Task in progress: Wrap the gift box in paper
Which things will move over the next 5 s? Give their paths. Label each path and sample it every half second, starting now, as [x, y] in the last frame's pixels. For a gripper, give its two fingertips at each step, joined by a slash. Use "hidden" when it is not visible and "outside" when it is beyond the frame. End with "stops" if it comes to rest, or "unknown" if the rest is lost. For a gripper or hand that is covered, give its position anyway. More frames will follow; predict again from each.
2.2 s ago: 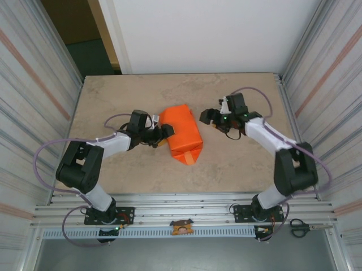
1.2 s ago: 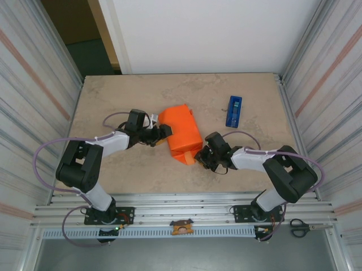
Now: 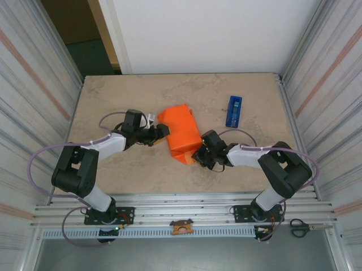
robot's left gripper: [163, 138]/[171, 133] [162, 138]/[170, 133] [161, 138]/[169, 133] [156, 136]/[164, 131] [156, 134]/[165, 131] [173, 144]/[181, 159] [179, 144]/[183, 162] [180, 142]/[184, 156] [181, 141]/[184, 152] stops
robot's right gripper: [193, 158]/[195, 160] [191, 153]/[194, 156] [193, 157]/[197, 160] [193, 156]/[194, 158] [189, 151]/[192, 153] [189, 149]/[191, 152] [190, 149]/[192, 151] [190, 149]/[193, 151] [194, 149]/[197, 152] [192, 154]/[193, 155] [193, 146]/[193, 146]

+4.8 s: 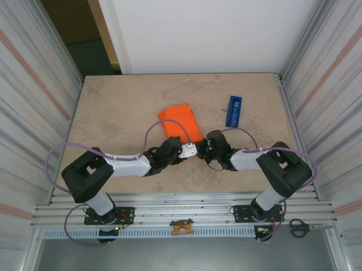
robot's right gripper: [192, 147]/[192, 148] [193, 145]/[193, 145] [193, 145]/[194, 145] [196, 144]/[197, 145] [217, 135]/[218, 136] [236, 117]/[239, 119] [237, 115]/[240, 118] [236, 114]/[239, 118] [234, 120]/[237, 125] [232, 119]/[235, 122] [233, 120]/[233, 121]

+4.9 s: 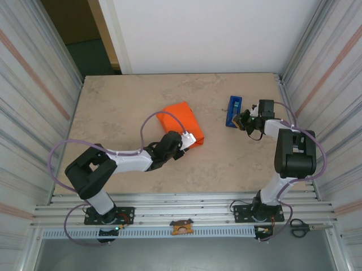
robot's right gripper: [233, 120]/[234, 121] [234, 117]/[234, 118] [236, 113]/[236, 113] [234, 125]/[234, 126] [232, 127]/[232, 127] [233, 131]/[233, 131] [235, 131]/[235, 131] [237, 134]/[237, 134] [234, 130]/[234, 130] [203, 134]/[203, 134] [195, 138]/[195, 138]

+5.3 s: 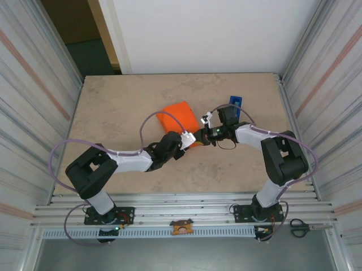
robot's right gripper: [190, 140]/[190, 140] [192, 145]/[192, 145] [192, 144]/[192, 144] [192, 144]/[192, 144] [191, 143]/[193, 145] [191, 142]/[193, 144] [191, 141]/[191, 141] [190, 141]/[193, 144] [190, 139]/[194, 144] [190, 138]/[196, 144] [192, 136]/[198, 142]

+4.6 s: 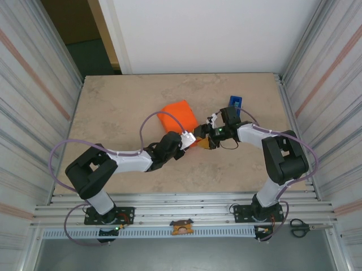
robot's right gripper: [191, 137]/[197, 143] [192, 137]/[198, 143] [194, 139]/[194, 139] [190, 139]/[190, 140] [191, 144]/[191, 144] [191, 143]/[191, 143] [190, 140]/[192, 143] [187, 138]/[192, 144] [186, 136]/[193, 144] [185, 134]/[194, 144] [194, 140]/[200, 147]

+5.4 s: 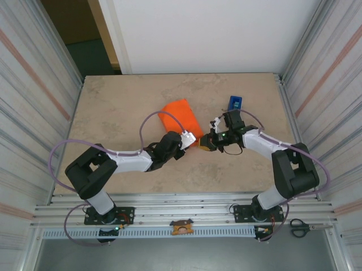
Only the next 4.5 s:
robot's left gripper: [182, 138]/[186, 143] [182, 138]/[186, 143] [182, 138]/[186, 143] [182, 138]/[186, 143] [182, 138]/[186, 143] [182, 138]/[186, 143] [182, 138]/[186, 142] [182, 137]/[186, 142] [179, 136]/[187, 146] [173, 132]/[185, 148]
robot's right gripper: [197, 145]/[197, 146] [189, 139]/[190, 139] [197, 141]/[197, 141] [190, 145]/[190, 145] [192, 144]/[193, 144] [191, 142]/[191, 142] [192, 141]/[192, 141] [190, 137]/[190, 137] [206, 131]/[208, 132] [203, 130]/[208, 133]

